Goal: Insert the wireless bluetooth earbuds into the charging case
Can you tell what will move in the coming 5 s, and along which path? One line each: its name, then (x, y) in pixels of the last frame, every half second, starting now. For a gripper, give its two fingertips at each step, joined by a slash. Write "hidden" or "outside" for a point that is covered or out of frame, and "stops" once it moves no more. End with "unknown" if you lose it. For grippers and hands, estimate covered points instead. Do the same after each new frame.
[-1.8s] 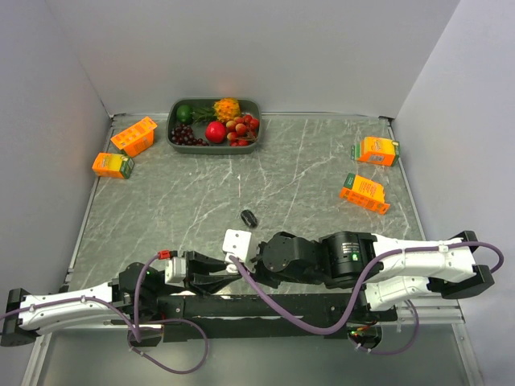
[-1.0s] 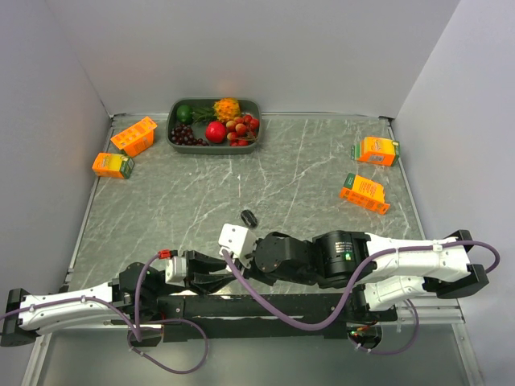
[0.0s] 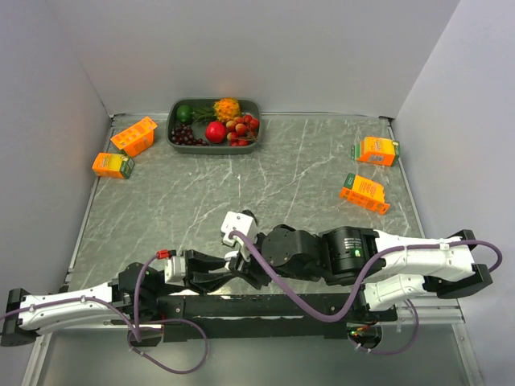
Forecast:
robot's right gripper: (231, 270)/(237, 255) (226, 271)/(230, 260) (229, 266)/(233, 256) (231, 264)/(233, 259) (232, 262)/(233, 259) (229, 270)/(236, 251) (246, 244)/(248, 240) (245, 258)/(248, 250) (243, 263)/(246, 256) (243, 260)/(243, 258) (242, 257)/(242, 257)

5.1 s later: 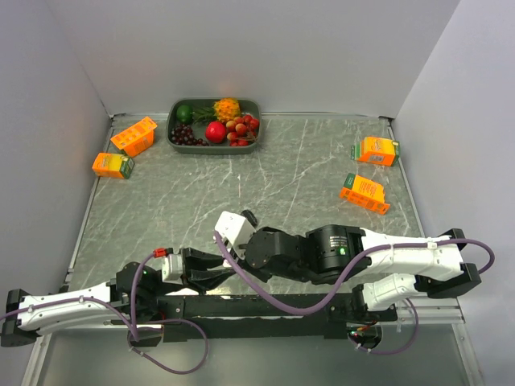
white charging case: (233, 259) (235, 265) (238, 283) (238, 287) (239, 287) (238, 284) (240, 281) (242, 278) (242, 279) (241, 274) (239, 270)
robot's left gripper: (237, 259)/(239, 269) (238, 267)/(239, 277) (241, 284)/(239, 295) (242, 287)/(240, 298) (243, 288)/(241, 298) (243, 284)/(242, 294) (243, 279)/(243, 289) (244, 278)/(243, 288) (244, 279)/(244, 289) (244, 278)/(244, 288) (242, 271)/(243, 281)
robot's right gripper: (242, 258)/(242, 257) (245, 264)/(247, 256) (249, 286)/(248, 277) (244, 293)/(243, 283) (239, 290)/(239, 280) (240, 288)/(241, 272) (250, 262)/(256, 243) (244, 268)/(249, 248) (242, 271)/(248, 250) (245, 272)/(251, 250) (248, 273)/(250, 261)

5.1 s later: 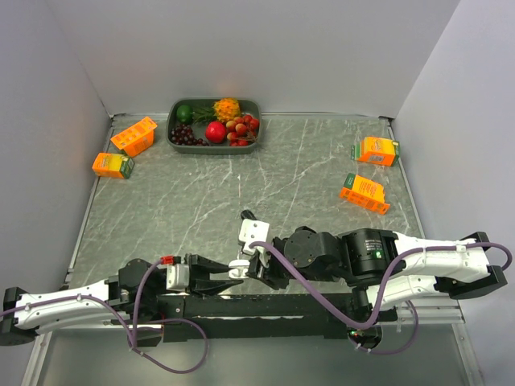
white charging case: (239, 269) (238, 264) (237, 262) (237, 259) (237, 259) (237, 260) (237, 259) (238, 257) (238, 255) (237, 253) (233, 250)
robot's left gripper: (242, 270)/(243, 280) (241, 265)/(242, 275) (241, 265)/(242, 274) (240, 262)/(242, 272) (240, 262)/(241, 272) (240, 263)/(242, 273) (240, 262)/(242, 271) (241, 261)/(242, 270) (240, 258)/(242, 267) stops
robot's right gripper: (246, 273)/(249, 262) (238, 269)/(244, 257) (235, 269)/(241, 258) (238, 267)/(246, 255) (241, 265)/(246, 255) (242, 263)/(245, 259) (243, 259)/(246, 255) (247, 253)/(250, 249) (249, 251)/(252, 247) (250, 247)/(253, 244) (253, 239)/(256, 236)

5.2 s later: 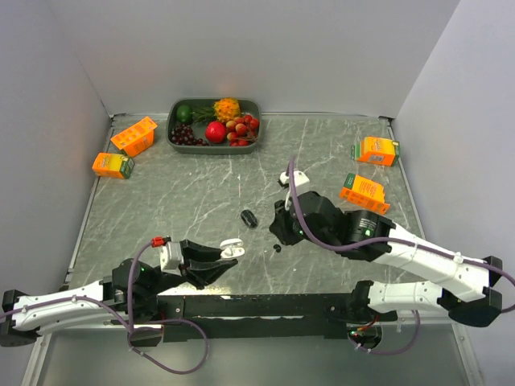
white charging case: (232, 249) (231, 247) (229, 247) (228, 246) (227, 245) (241, 246) (256, 245) (258, 246) (260, 249) (258, 248) (255, 247)
robot's left gripper: (234, 252)/(237, 260) (233, 250)/(236, 258) (232, 251)/(235, 259) (230, 250)/(233, 258) (230, 248)/(233, 256) (243, 250)/(246, 257) (257, 249)/(260, 257) (259, 249)/(263, 257) (262, 254)/(265, 262) (260, 252)/(263, 260) (256, 249)/(260, 256)
robot's right gripper: (271, 228)/(274, 226) (269, 233)/(273, 233) (260, 236)/(264, 236) (257, 237)/(268, 234) (261, 217)/(271, 213) (253, 247)/(260, 239) (261, 248)/(271, 237) (261, 250)/(272, 236) (258, 249)/(267, 238) (255, 249)/(264, 238) (254, 252)/(262, 242)

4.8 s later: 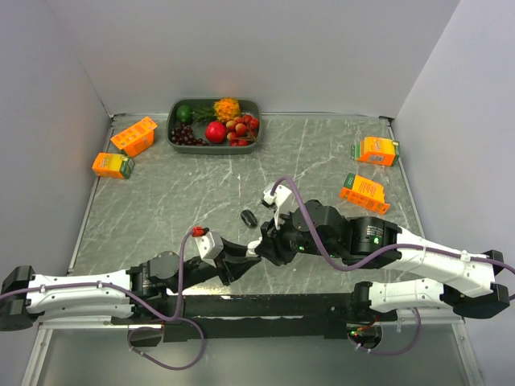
robot's left gripper: (257, 250)/(260, 258) (255, 248)/(259, 256) (256, 250)/(260, 258) (256, 251)/(259, 259) (255, 252)/(258, 259) (251, 254)/(254, 262) (248, 254)/(251, 262) stops
robot's right gripper: (255, 250)/(261, 243) (253, 253)/(258, 246) (249, 251)/(257, 241) (251, 249)/(253, 246) (252, 244)/(254, 241) (263, 239)/(265, 237) (264, 249)/(266, 247) (258, 250)/(259, 247) (258, 246)/(261, 244) stops

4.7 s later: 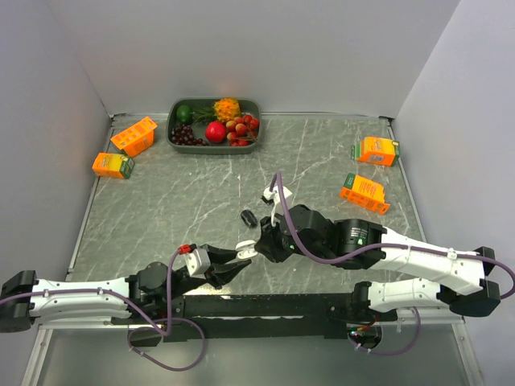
white charging case: (246, 249) (246, 247) (246, 245) (243, 241) (237, 239) (234, 243) (235, 247) stops
robot's left gripper: (247, 252)/(250, 260) (246, 249)/(249, 257) (245, 245)/(249, 253) (243, 242)/(247, 249) (238, 240)/(243, 247) (235, 243)/(239, 250) (239, 253)/(241, 262) (241, 255)/(244, 263) (239, 252)/(242, 261) stops
robot's right gripper: (257, 246)/(259, 244) (257, 244)/(260, 243) (255, 244)/(258, 243) (252, 240)/(257, 239) (240, 244)/(253, 241) (260, 238)/(265, 234) (259, 244)/(259, 244) (253, 248)/(253, 248) (255, 249)/(255, 249) (248, 255)/(248, 255) (252, 252)/(252, 252)

